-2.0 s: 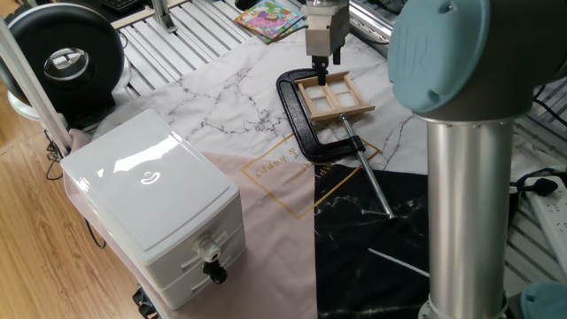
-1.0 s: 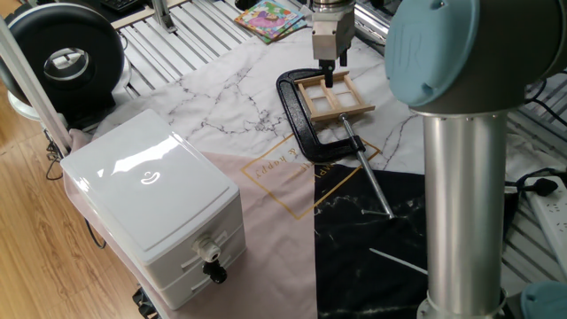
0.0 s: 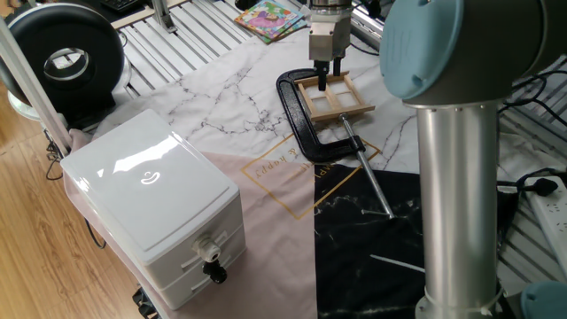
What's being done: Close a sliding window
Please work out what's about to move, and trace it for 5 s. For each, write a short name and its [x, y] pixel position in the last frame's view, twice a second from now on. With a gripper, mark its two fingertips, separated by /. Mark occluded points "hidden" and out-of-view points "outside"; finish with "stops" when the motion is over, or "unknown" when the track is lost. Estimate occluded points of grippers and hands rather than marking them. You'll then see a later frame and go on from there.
gripper: [324, 85]/[337, 74] [319, 83]/[337, 71] [334, 80]/[347, 62] [342, 68]/[348, 44] [339, 65]/[342, 40] [344, 60]/[349, 34] [340, 57]/[345, 30] [331, 63]/[335, 37] [334, 68]/[337, 45] [331, 58]/[331, 32] [323, 54]/[321, 26]

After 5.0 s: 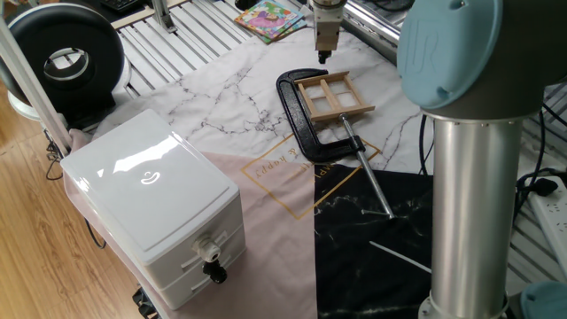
gripper: [323, 54]/[321, 26] [329, 61]/[328, 35] [336, 67]/[335, 43] [337, 66]/[337, 41] [333, 55]/[329, 27] [335, 56]/[331, 27] [347, 70]/[342, 42] [346, 76]/[341, 47] [342, 80]/[338, 51] [342, 83]/[339, 55] [343, 83]/[340, 57]

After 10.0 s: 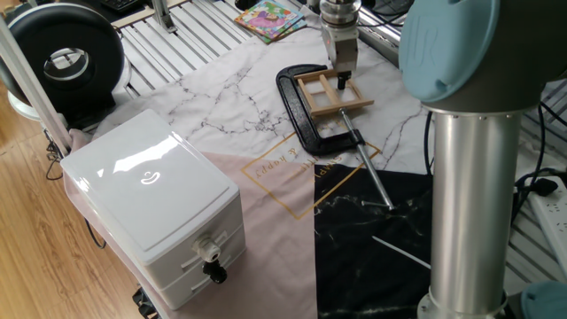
gripper: [341, 80]/[333, 58] [339, 75]/[331, 51] [336, 69]/[328, 44] [340, 71]/[331, 46] [344, 81]/[335, 59] [348, 82]/[338, 62] [347, 77]/[335, 58] [345, 75]/[333, 55] [341, 74]/[330, 54] stops

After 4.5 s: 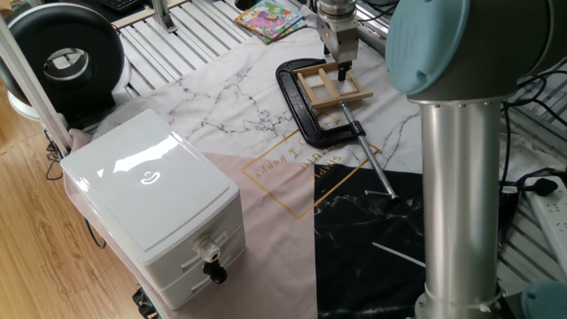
gripper: [340, 73]/[328, 53] [339, 73]/[327, 53] [339, 71]/[327, 51] [338, 67]/[327, 46] [340, 64]/[328, 43] [344, 75]/[334, 57] [346, 80]/[336, 62] [346, 80]/[336, 62] [348, 75]/[337, 56] [351, 76]/[342, 59] [353, 87]/[345, 75]

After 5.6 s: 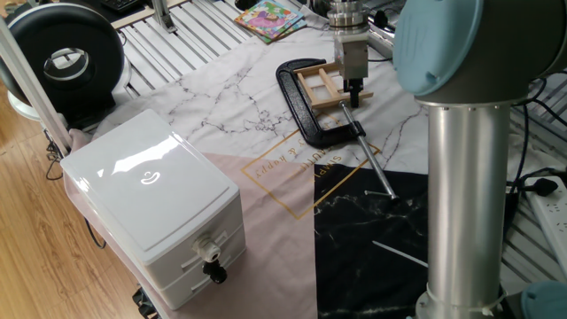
gripper: [355, 103]/[349, 92] [358, 104]/[352, 93] [358, 103]/[352, 91] [358, 102]/[351, 89] [357, 100]/[351, 85] [356, 100]/[350, 83] [354, 98]/[347, 80] [352, 96]/[345, 78] [353, 96]/[346, 77] [353, 97]/[346, 81] [350, 99]/[343, 82]

